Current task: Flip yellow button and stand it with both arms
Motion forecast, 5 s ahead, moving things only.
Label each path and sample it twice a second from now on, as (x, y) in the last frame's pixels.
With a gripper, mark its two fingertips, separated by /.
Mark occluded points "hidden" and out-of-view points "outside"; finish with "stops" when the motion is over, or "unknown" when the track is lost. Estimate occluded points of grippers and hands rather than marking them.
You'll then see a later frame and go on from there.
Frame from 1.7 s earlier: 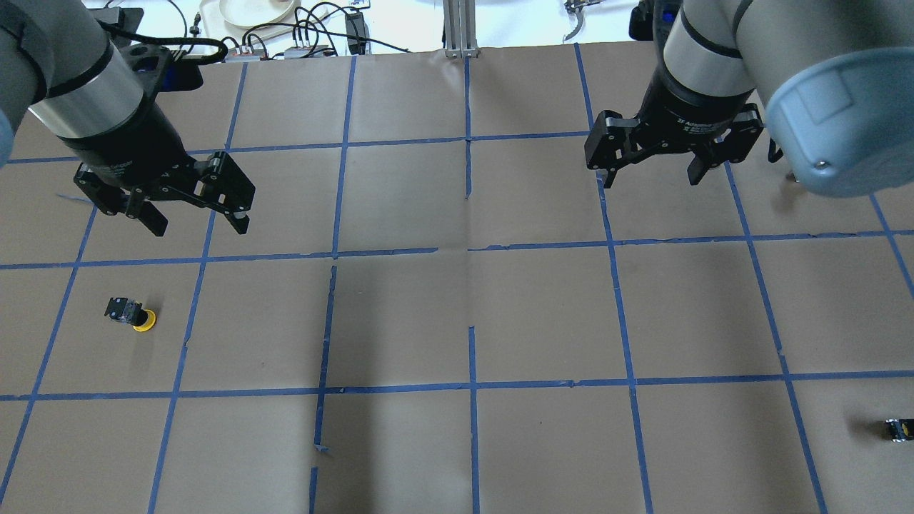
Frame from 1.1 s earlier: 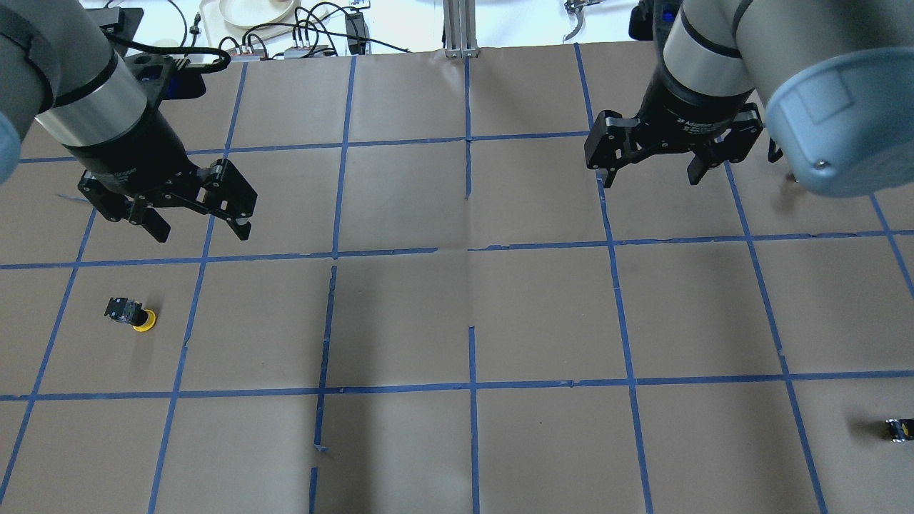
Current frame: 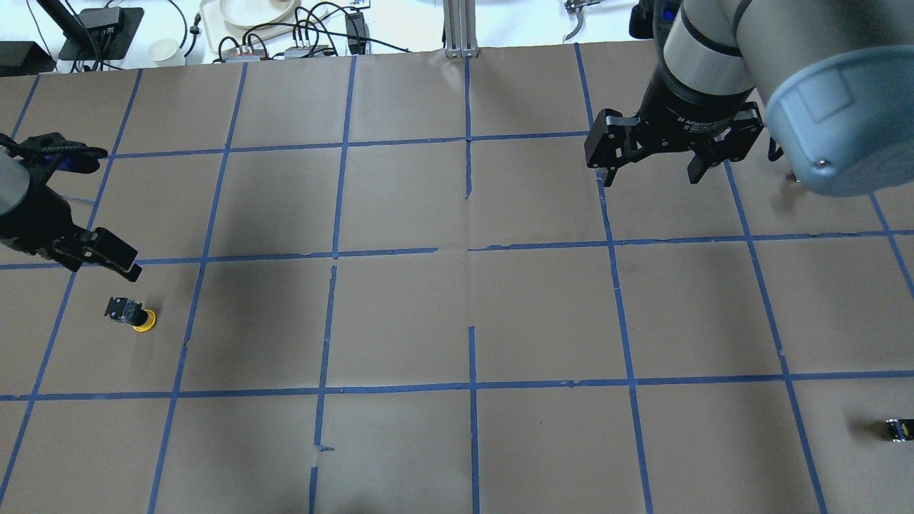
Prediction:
yellow push button: (130, 314) (130, 314) (130, 314) (130, 312) (138, 300) (227, 251) (315, 201) (401, 154) (440, 147) (479, 140) (488, 130)
robot's left gripper: (82, 270)/(136, 278) (74, 290)/(117, 302) (98, 307)/(136, 317) (113, 314)/(137, 320) (118, 305)/(134, 308) (185, 270)/(202, 267) (305, 226)/(317, 209) (395, 169)/(398, 142) (444, 155)/(441, 126) (475, 154)/(471, 125) (481, 148)/(477, 119)
robot's right gripper: (609, 181)/(688, 178) (609, 181)/(688, 178) (609, 182)/(688, 180) (608, 183)/(687, 180) (609, 180)/(688, 178) (610, 172)/(690, 169) (616, 167)/(697, 164) (629, 148)/(701, 173) (619, 122)/(660, 181) (573, 103)/(593, 180) (533, 118)/(551, 198)

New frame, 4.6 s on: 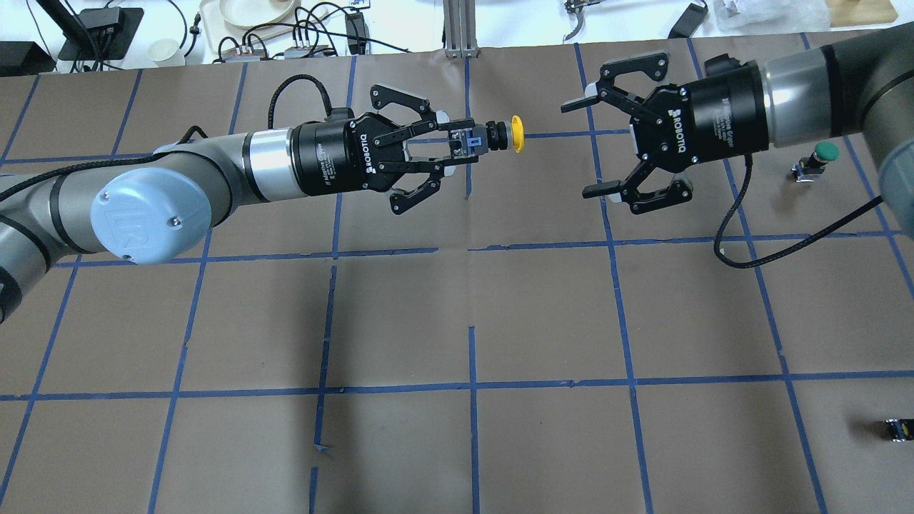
yellow push button: (486, 138) (488, 130) (488, 128) (488, 128) (487, 127) (487, 127) (486, 126) (486, 126) (486, 128) (486, 127) (497, 120)
robot's left gripper: (478, 155)/(474, 126) (481, 147)/(477, 118) (481, 147)/(477, 117) (481, 146)/(476, 117) (480, 146)/(476, 116) (480, 145)/(476, 115) (480, 144)/(476, 114) (480, 143)/(475, 114) (479, 145)/(475, 115) (479, 144)/(475, 115) (471, 163)/(460, 88)
robot's right gripper: (564, 109)/(584, 187) (531, 115)/(548, 195) (518, 89)/(528, 172) (516, 86)/(524, 165) (509, 106)/(515, 153) (510, 104)/(516, 156) (512, 99)/(518, 156) (499, 97)/(506, 155) (492, 107)/(499, 151) (492, 109)/(497, 145) (494, 103)/(500, 139)

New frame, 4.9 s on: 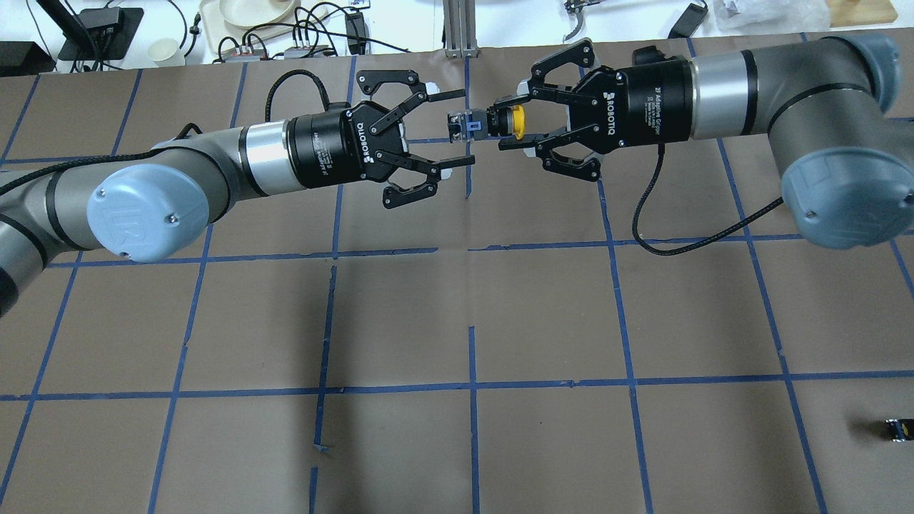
yellow push button: (486, 124) (527, 108) (580, 138) (654, 206) (745, 238) (814, 247) (862, 255) (866, 265) (866, 275) (866, 285) (865, 287)
robot's left gripper: (475, 156)/(466, 98) (465, 167)/(459, 82) (418, 185)/(435, 113) (335, 180)/(369, 127) (233, 206)/(291, 189) (152, 229)/(222, 224) (174, 233)/(244, 229) (200, 229)/(271, 230) (208, 229)/(278, 229) stops
robot's right gripper: (492, 106)/(498, 142) (526, 91)/(533, 126) (583, 121)/(597, 145) (646, 194)/(669, 197) (741, 239)/(758, 224) (812, 250)/(819, 229) (865, 262)/(859, 238) (872, 280)/(864, 256) (871, 292)/(864, 269) (877, 303)/(867, 262) (902, 273)/(898, 221)

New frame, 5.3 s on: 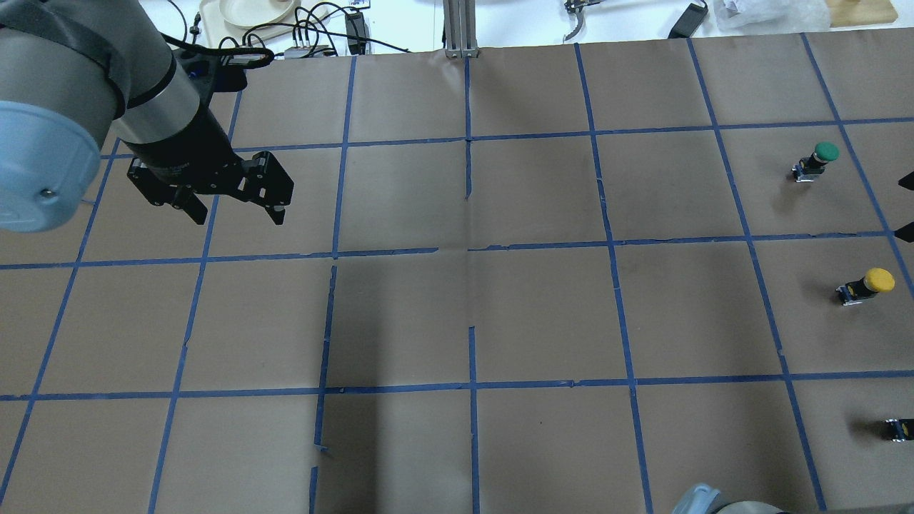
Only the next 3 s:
robot's right gripper: (902, 236)/(905, 188) (800, 167)/(835, 131) (647, 137)/(714, 119) (592, 144)/(670, 138) (596, 149)/(676, 143) stops

